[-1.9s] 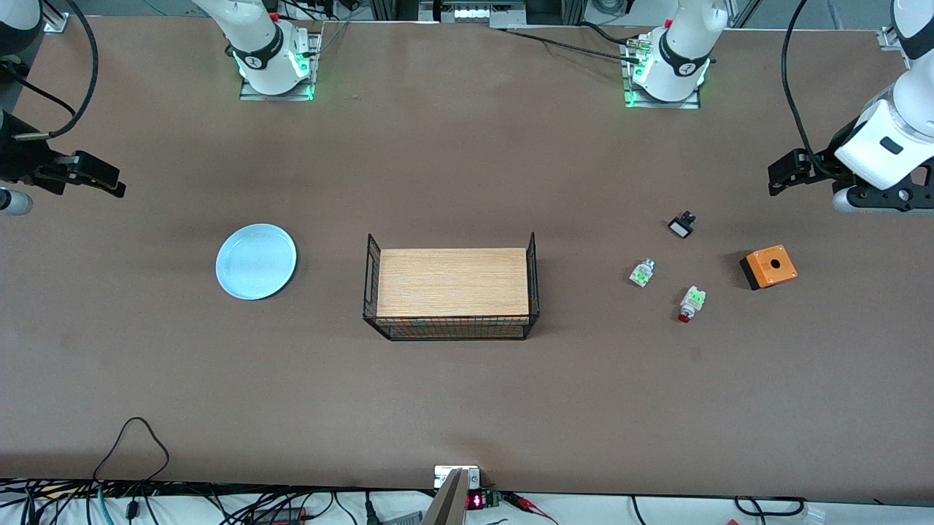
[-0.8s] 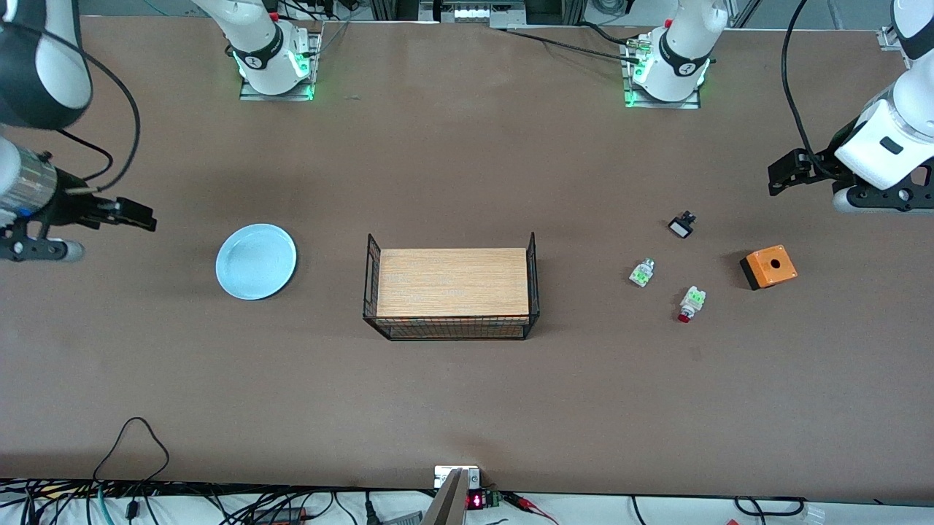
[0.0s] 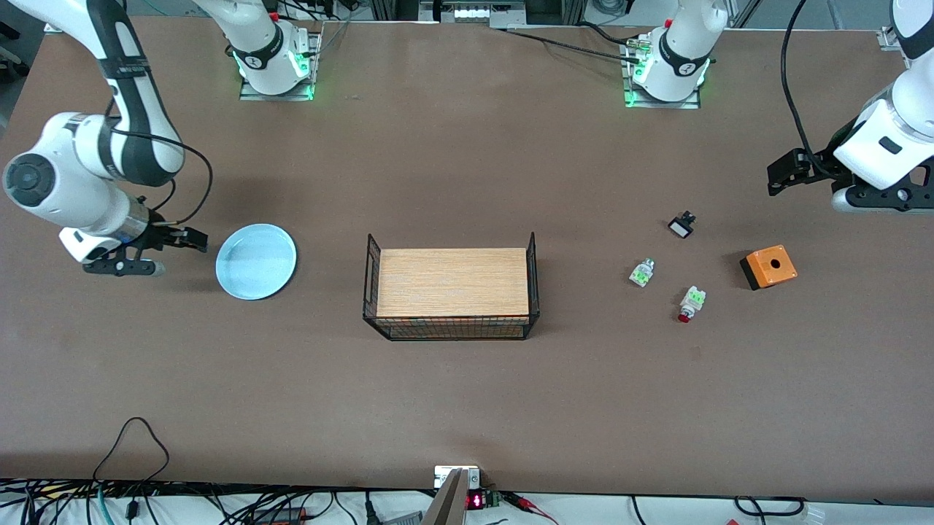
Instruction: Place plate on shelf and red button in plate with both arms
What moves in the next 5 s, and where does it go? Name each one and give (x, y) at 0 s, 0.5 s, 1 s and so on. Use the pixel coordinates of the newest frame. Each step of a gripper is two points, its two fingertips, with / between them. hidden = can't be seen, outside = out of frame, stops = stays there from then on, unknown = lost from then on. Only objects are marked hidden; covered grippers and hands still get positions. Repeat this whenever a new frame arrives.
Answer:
light blue plate: (255, 261) (255, 261) (255, 261) (255, 261) (254, 255) (244, 235) (293, 218) (368, 210) (427, 245) (449, 258) (448, 264)
robot's right gripper: (161, 246)/(201, 248) (192, 254)/(229, 254) (202, 259)/(230, 259) (218, 261)/(221, 261) (211, 249)/(212, 250) (200, 225)/(202, 225) (229, 195)/(230, 196) (328, 176)/(329, 177) (392, 211)/(393, 212) (419, 219)/(420, 220) (417, 230)/(417, 231)

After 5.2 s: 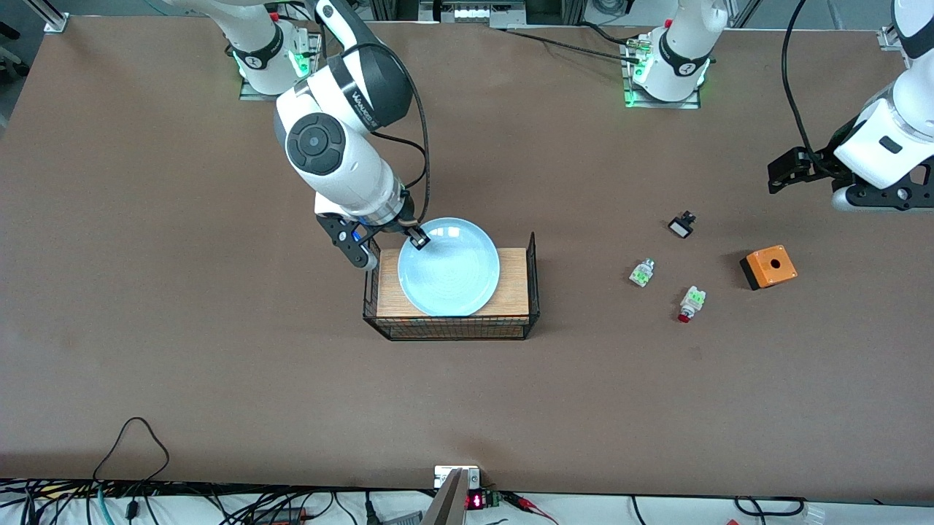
red push button: (692, 303) (692, 303) (692, 303) (692, 303) (692, 303) (692, 303) (692, 303) (690, 301) (682, 288) (673, 274) (577, 266)
robot's left gripper: (773, 188)/(831, 188) (773, 188)/(831, 188) (773, 188)/(831, 188) (771, 181)/(829, 182) (745, 182)/(798, 182) (681, 262)/(726, 270) (678, 290)/(713, 311) (674, 291)/(700, 307) (686, 295)/(701, 305) (669, 265)/(686, 276) (554, 213)/(574, 221)
robot's right gripper: (416, 233)/(417, 234) (414, 241)/(416, 242) (390, 228)/(413, 251) (329, 172)/(366, 203) (167, 220)/(216, 238) (66, 232)/(120, 238) (62, 216)/(117, 218) (61, 207)/(116, 209) stops

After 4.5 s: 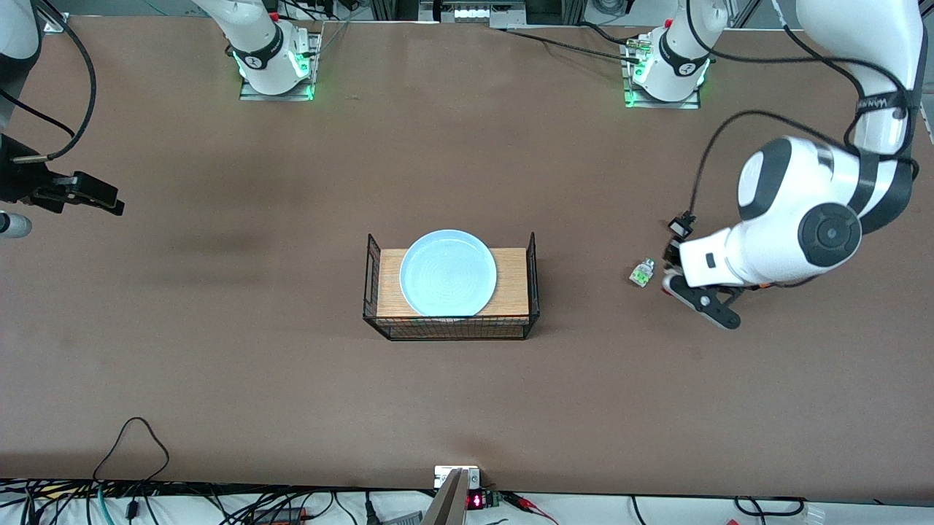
red push button: (673, 274) (577, 266) (481, 258) (467, 262) (466, 267) stops
robot's left gripper: (669, 265)/(686, 276) (554, 213)/(574, 221) (461, 237)/(481, 241) (456, 264)/(477, 267) (451, 257)/(495, 266) (540, 231)/(591, 233) (649, 229)/(703, 228) (736, 211)/(795, 216) (793, 192)/(854, 190) (785, 183)/(845, 182) (784, 183)/(844, 182)

